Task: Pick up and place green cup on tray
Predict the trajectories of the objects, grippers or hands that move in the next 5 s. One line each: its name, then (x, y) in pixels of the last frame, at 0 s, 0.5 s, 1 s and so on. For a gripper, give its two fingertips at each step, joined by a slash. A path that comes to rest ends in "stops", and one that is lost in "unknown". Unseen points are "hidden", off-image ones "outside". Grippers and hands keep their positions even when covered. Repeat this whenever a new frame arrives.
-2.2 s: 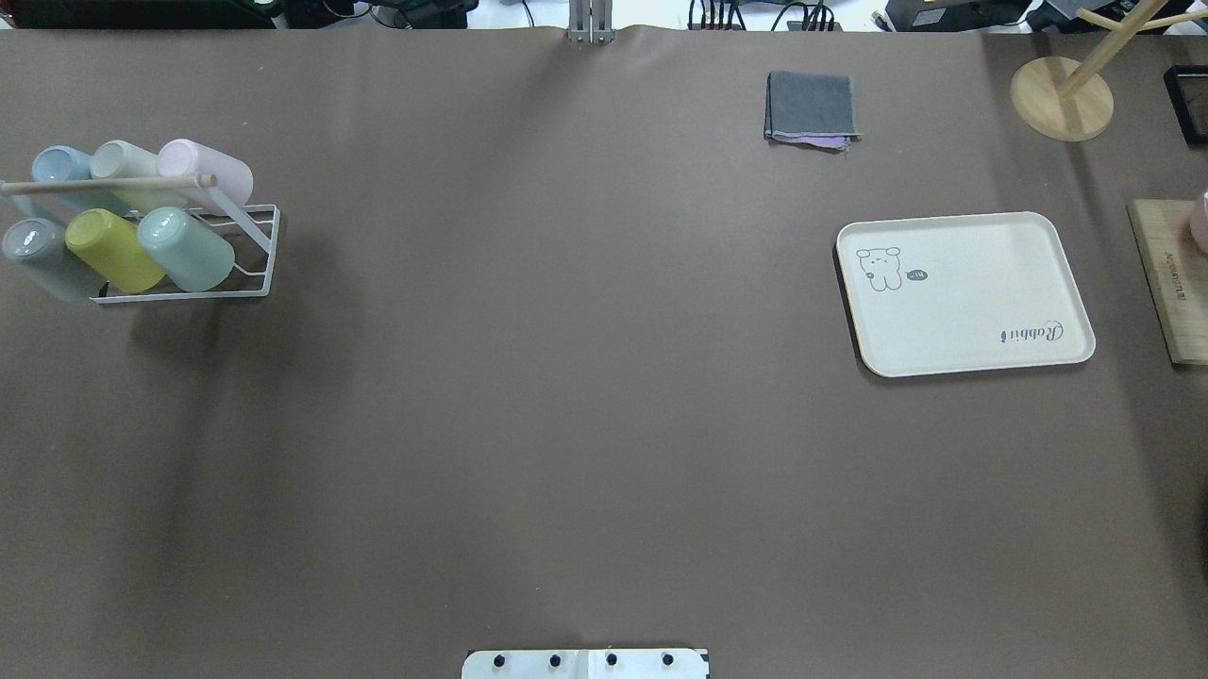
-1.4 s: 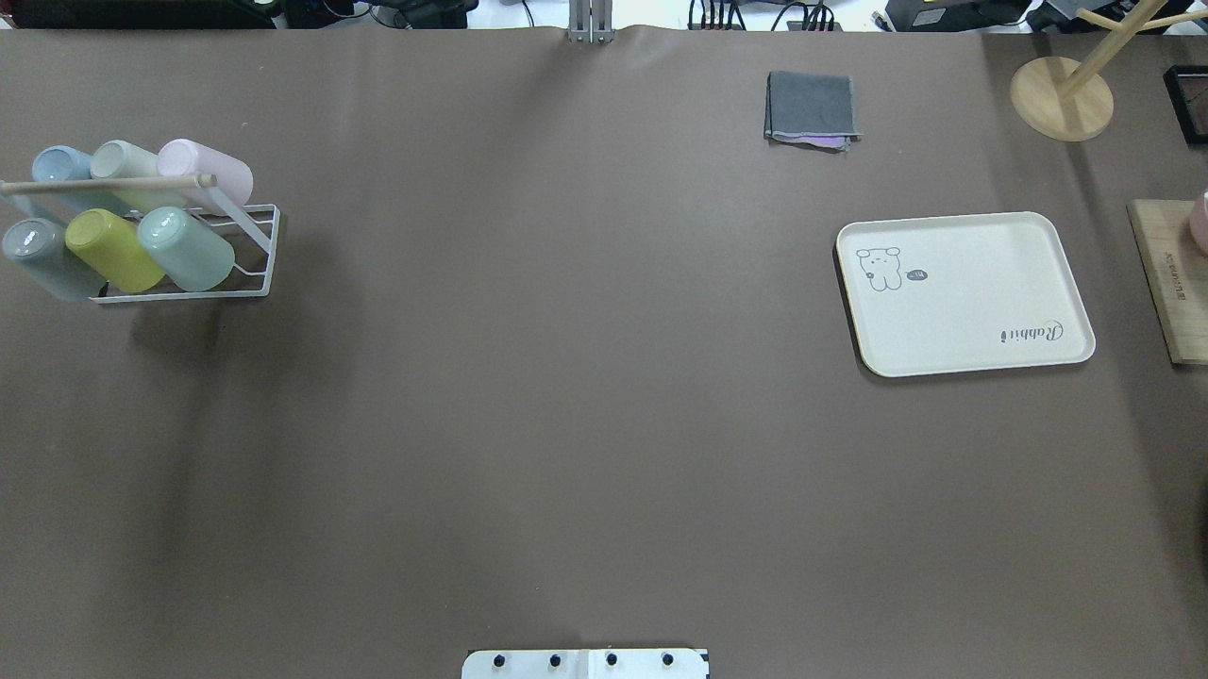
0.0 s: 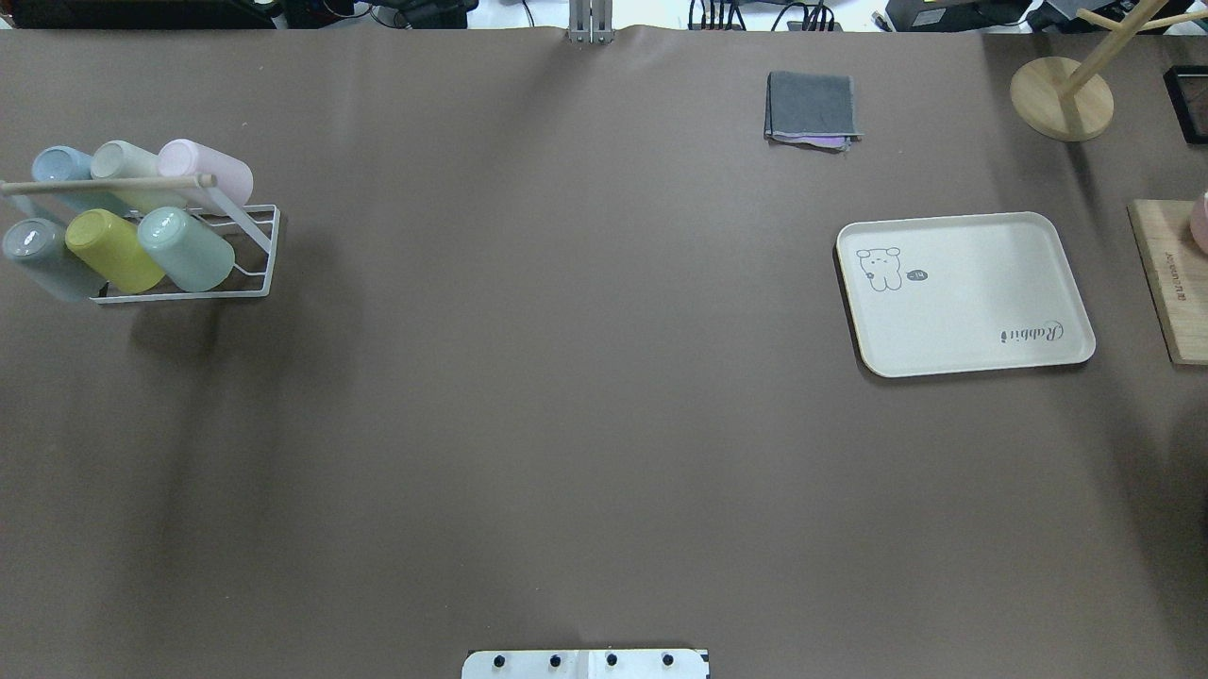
robot's left gripper: outside outside outside outside outside outside outside outside (41, 238)/(115, 289) (106, 224)/(135, 311) (110, 238)/(94, 322)
robot's right gripper: outside (1147, 247)/outside (1104, 259)/(1175, 256) (1098, 273)/(1167, 272) (1089, 283)/(1151, 281) (1073, 284)/(1130, 282) (1066, 288)/(1114, 286) (1069, 293)/(1107, 291) (1069, 294)/(1102, 294) (1067, 300)/(1096, 299) (1072, 300)/(1089, 300)

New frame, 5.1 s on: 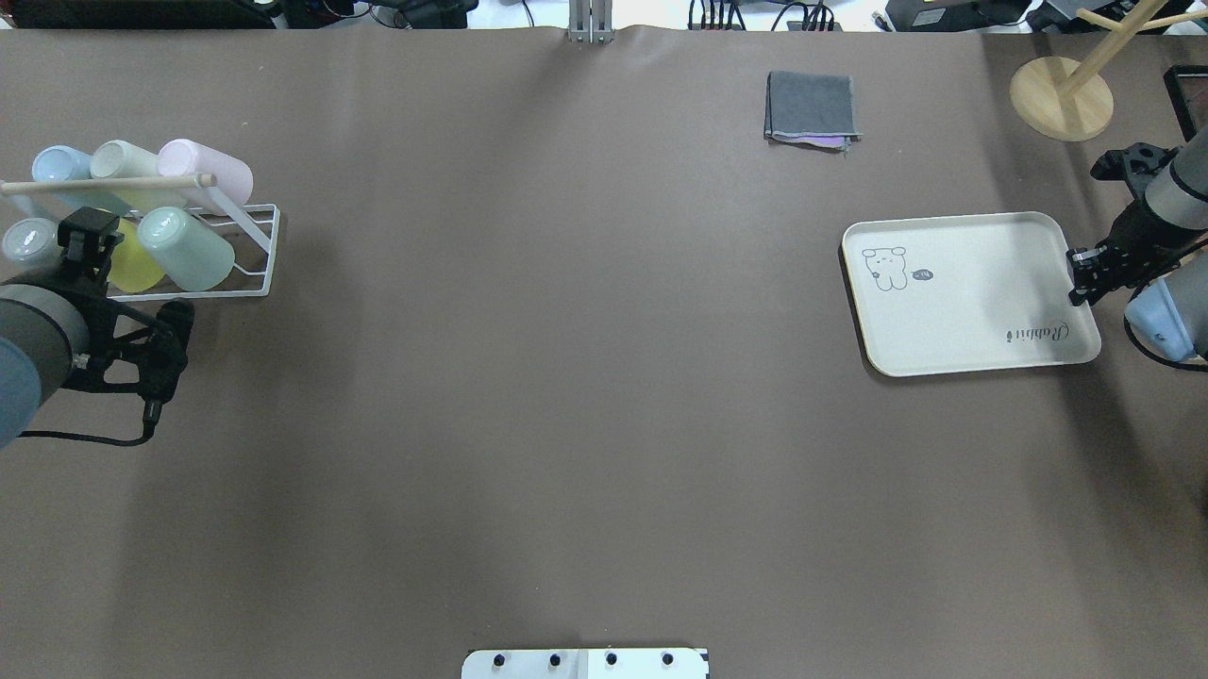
white rabbit tray: (970, 294) (970, 284) (968, 272) (957, 232) (906, 223) (807, 238) (669, 271) (577, 289) (520, 300) (514, 324) (511, 342)
robot's left gripper: (114, 241)/(93, 322) (162, 271)/(107, 328) (184, 274)/(113, 315) (207, 274)/(134, 308) (208, 275)/(135, 307) (221, 264)/(149, 295) (224, 248)/(151, 276) (219, 244)/(148, 272) (218, 239)/(149, 266) (218, 239)/(160, 262) (215, 239)/(165, 258)
robot's right gripper: (1074, 301)/(1088, 300) (1079, 299)/(1083, 299) (1083, 280)/(1088, 280) (1085, 244)/(1089, 245) (1058, 230)/(1061, 231) (945, 255)/(949, 256) (797, 293)/(801, 294) (701, 302)/(705, 303) (651, 312)/(655, 312) (635, 345)/(639, 346) (634, 360)/(637, 361)

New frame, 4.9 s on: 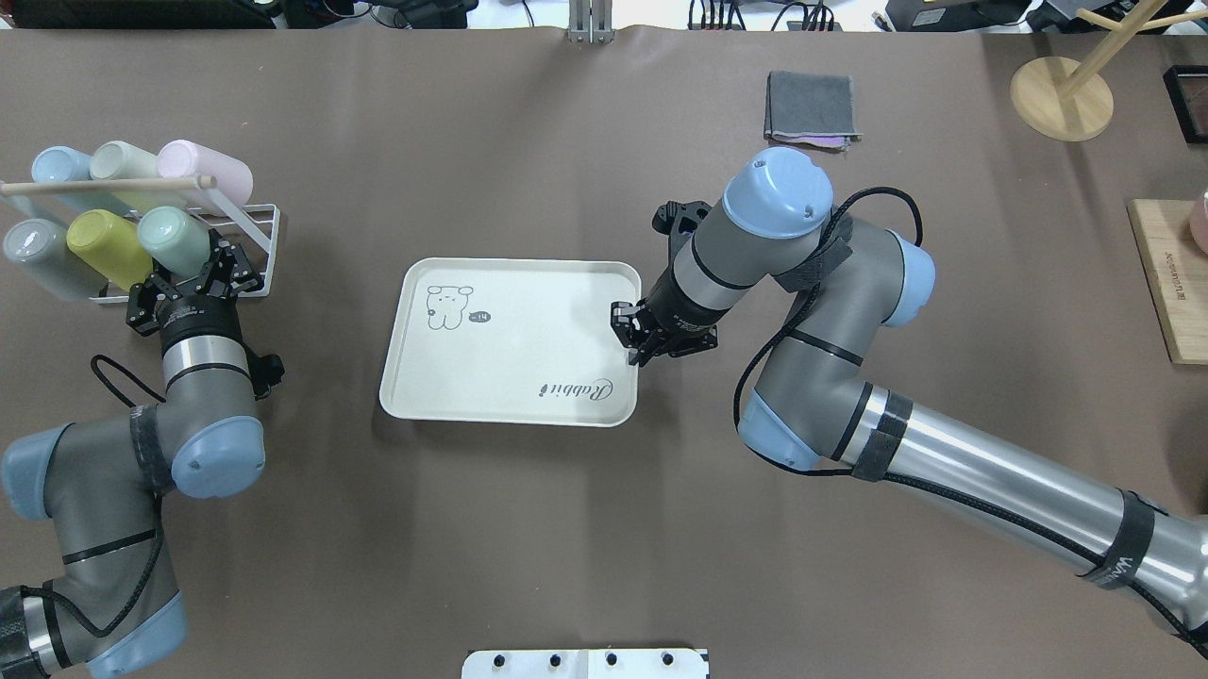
green cup: (181, 247) (185, 238) (174, 223) (161, 207) (149, 190) (313, 181) (447, 196) (512, 249) (531, 287) (529, 311) (530, 327)
robot's left gripper: (214, 240)/(164, 259) (221, 234)/(169, 251) (202, 228)/(149, 246) (166, 203)/(111, 223) (187, 177)/(147, 206) (325, 152)/(319, 200) (459, 163)/(473, 218) (511, 226)/(534, 278) (527, 264)/(550, 312) (522, 295)/(544, 337) (527, 313)/(548, 353)
robot's right gripper: (633, 359)/(637, 360) (634, 361)/(638, 361) (627, 351)/(652, 355) (657, 258)/(722, 275) (766, 203)/(828, 217) (896, 222)/(953, 228) (1066, 284)/(1122, 281) (1172, 282)/outside outside outside outside

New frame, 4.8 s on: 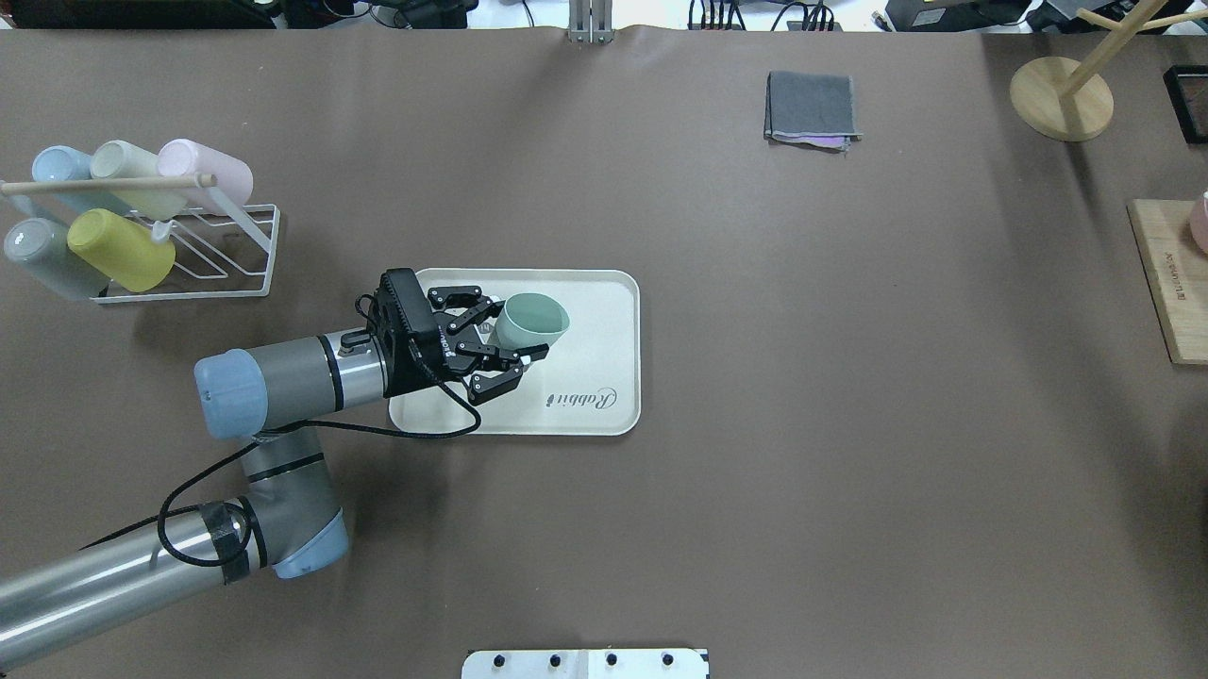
green cup: (528, 324) (533, 330) (535, 330) (542, 328) (550, 326) (559, 327) stops
robot's left gripper: (525, 308)/(546, 348) (529, 315)/(551, 353) (531, 315)/(552, 353) (529, 313)/(553, 355) (526, 311)/(553, 358) (525, 309)/(553, 361) (536, 265)/(569, 325) (477, 110)/(534, 165) outside/(283, 30) outside/(31, 68) outside

